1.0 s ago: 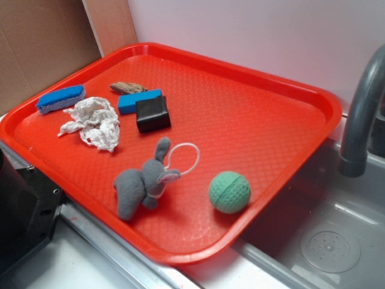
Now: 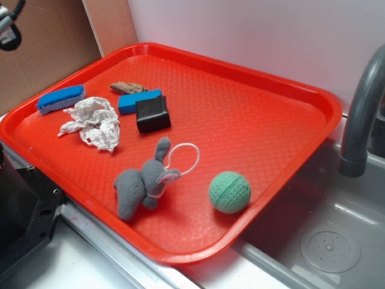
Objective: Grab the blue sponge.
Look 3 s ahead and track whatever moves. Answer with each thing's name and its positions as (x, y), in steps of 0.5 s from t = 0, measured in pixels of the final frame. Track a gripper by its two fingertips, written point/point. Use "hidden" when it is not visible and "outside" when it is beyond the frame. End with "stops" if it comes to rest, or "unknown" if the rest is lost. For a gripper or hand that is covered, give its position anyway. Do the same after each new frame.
robot's right gripper: (10, 27)/(27, 44) (11, 27)/(28, 44) (21, 34)/(33, 50) (53, 52)/(54, 71) (57, 67)/(58, 91) (64, 101)/(63, 121) (67, 107)/(66, 122)

